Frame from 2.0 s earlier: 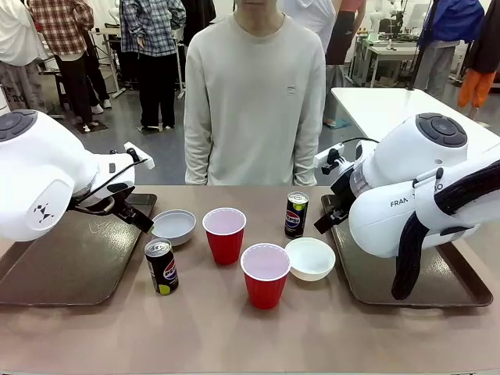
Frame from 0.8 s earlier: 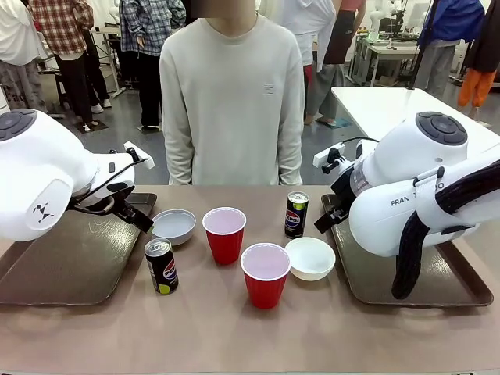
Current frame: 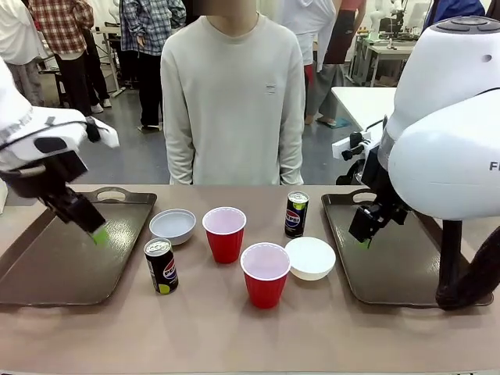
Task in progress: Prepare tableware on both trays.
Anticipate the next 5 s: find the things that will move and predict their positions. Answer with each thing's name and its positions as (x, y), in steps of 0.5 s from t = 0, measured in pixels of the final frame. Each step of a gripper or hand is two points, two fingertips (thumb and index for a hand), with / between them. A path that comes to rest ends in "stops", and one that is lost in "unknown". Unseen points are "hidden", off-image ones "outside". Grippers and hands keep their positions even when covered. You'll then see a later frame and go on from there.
black Pepsi can: (296, 215) (296, 215) (296, 215) (296, 215) (296, 215) (296, 215) (296, 215) (296, 215) (296, 215) (296, 215) (334, 211)
hand on the right: outside outside outside outside outside outside outside (288, 177)/(299, 187) (284, 200)/(307, 209) (283, 206)/(309, 213) (322, 203)/(348, 206)
robot's left gripper: (102, 242)/(75, 223) (81, 158)/(57, 169) (6, 132)/(1, 158) outside outside outside outside outside (106, 193)/(67, 182) (144, 221)/(110, 209) (159, 209)/(125, 204)
robot's right gripper: (395, 222)/(361, 244) (411, 168)/(381, 168) (480, 169)/(461, 153) outside outside stops

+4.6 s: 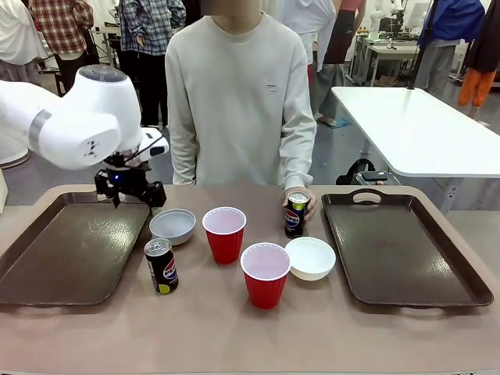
black Pepsi can: (296, 216) (343, 210) (390, 205) (391, 209) stops
red plastic cup: (224, 234) (224, 234) (224, 234) (224, 234) (224, 234) (224, 234) (224, 234) (224, 234) (224, 234) (224, 236) (225, 202)
light grey bowl: (173, 227) (173, 227) (173, 227) (173, 227) (171, 226) (170, 226) (172, 227) (173, 227) (173, 227) (162, 202) (100, 177)
hand on the left: outside outside outside outside outside outside (188, 167)/(187, 174) (190, 169)/(190, 176) (207, 178)/(202, 193) (235, 201)/(206, 224) (234, 183)/(203, 209)
hand on the right: (284, 205)/(309, 213) (332, 202)/(357, 205) (380, 198)/(405, 197) (375, 202)/(409, 203) outside outside outside outside outside outside outside
robot's left gripper: (150, 216)/(115, 207) (156, 211)/(122, 204) (165, 212)/(134, 209) (166, 220)/(145, 219) (159, 224)/(153, 223) (153, 225)/(153, 224) (162, 222)/(151, 220) (160, 224)/(147, 222) (155, 227)/(150, 227) (154, 208)/(153, 208) (66, 165)/(65, 165)

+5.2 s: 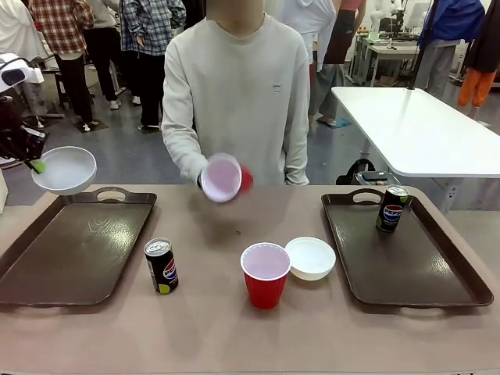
red plastic cup: (226, 178) (234, 83) (172, 143) (96, 197) (77, 211) stops
light grey bowl: (64, 170) (73, 170) (56, 223) (45, 257) (37, 264) (32, 266) stops
hand on the left: (227, 162)/(203, 190) (212, 94)/(255, 102) (174, 132)/(167, 160) (116, 185)/(86, 195) (89, 185)/(74, 187) (94, 167)/(87, 164) outside outside outside outside outside
robot's left gripper: (41, 169)/(39, 169) (51, 168)/(49, 168) (32, 220)/(30, 220) (21, 255)/(19, 255) (32, 256)/outside (35, 236)/(7, 233) (71, 172)/(45, 184) (8, 93)/outside (0, 109)/outside outside outside
robot's right gripper: outside outside outside outside outside outside outside outside outside outside outside/(477, 185)

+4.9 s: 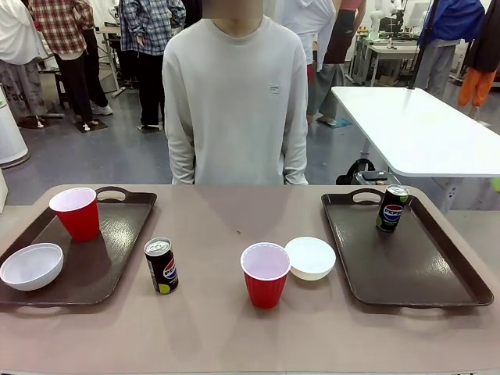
red plastic cup: (265, 274) (265, 274) (265, 274) (265, 274) (257, 249) (227, 128) (225, 85) (250, 138) (328, 207) (357, 217) (359, 216)
hand on the right: outside (276, 183)/(284, 188) (260, 204)/(284, 214) (251, 228)/(286, 242) (249, 226)/(275, 247) (248, 124)/(215, 152) (248, 91)/(206, 103) (266, 135)/(247, 154) (318, 195)/(339, 206) (336, 210)/(368, 211) (342, 187)/(363, 187)
robot's right gripper: outside (441, 197)/(399, 198) (422, 228)/(381, 234) (420, 243)/(380, 246) (414, 247)/(376, 251) (409, 245)/(370, 249) (369, 274)/(329, 275) (350, 284)/(311, 286) (362, 273)/(322, 282) (413, 234)/(364, 253) (409, 232)/(360, 251)

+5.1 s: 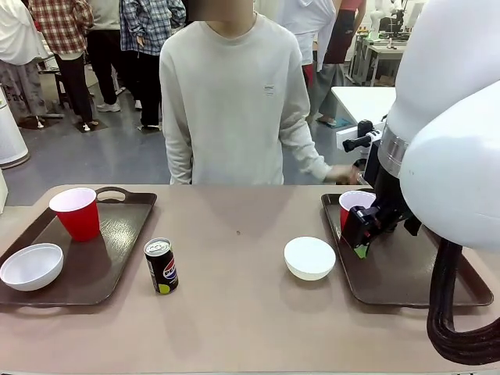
black Pepsi can: (161, 266) (161, 266) (161, 266) (161, 266) (161, 266) (161, 266) (161, 266) (161, 266) (156, 260) (131, 228) (116, 221)
white bowl: (309, 259) (309, 259) (309, 259) (309, 259) (309, 259) (309, 259) (302, 261) (312, 247) (364, 226) (405, 233) (417, 248)
hand on the left: outside outside outside outside outside outside (188, 183)/(186, 195) (177, 245)/(144, 275) (174, 252)/(145, 272) (148, 221)/(118, 237) (132, 216)/(103, 231)
robot's right gripper: (409, 232)/(360, 251) (376, 243)/(332, 256) (355, 241)/(313, 246) (358, 252)/(316, 250) (332, 258)/(319, 257) (331, 259)/(319, 258) (325, 259)/(324, 259) (325, 247)/(325, 247) (407, 219)/(406, 219) (456, 228)/(455, 229) (448, 247)/(447, 247)

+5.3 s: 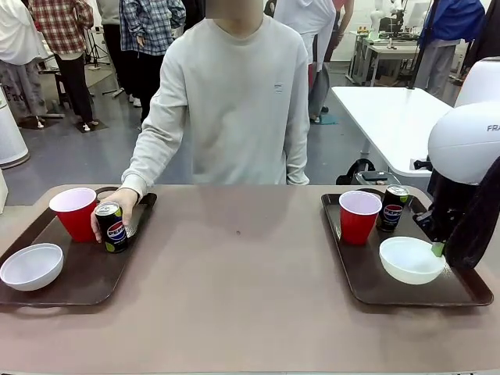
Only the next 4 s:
white bowl: (412, 260) (403, 257) (403, 264) stops
hand on the left: (126, 224)/(98, 238) (137, 190)/(125, 205) outside outside outside outside outside outside outside
robot's right gripper: (438, 254)/(437, 254) (427, 251)/(422, 251) (451, 254)/(413, 256) (479, 246)/(433, 247) (485, 242)/(436, 243) (428, 228)/(391, 196) (384, 180)/(388, 126) (382, 173)/(394, 118) (382, 174)/(393, 119)

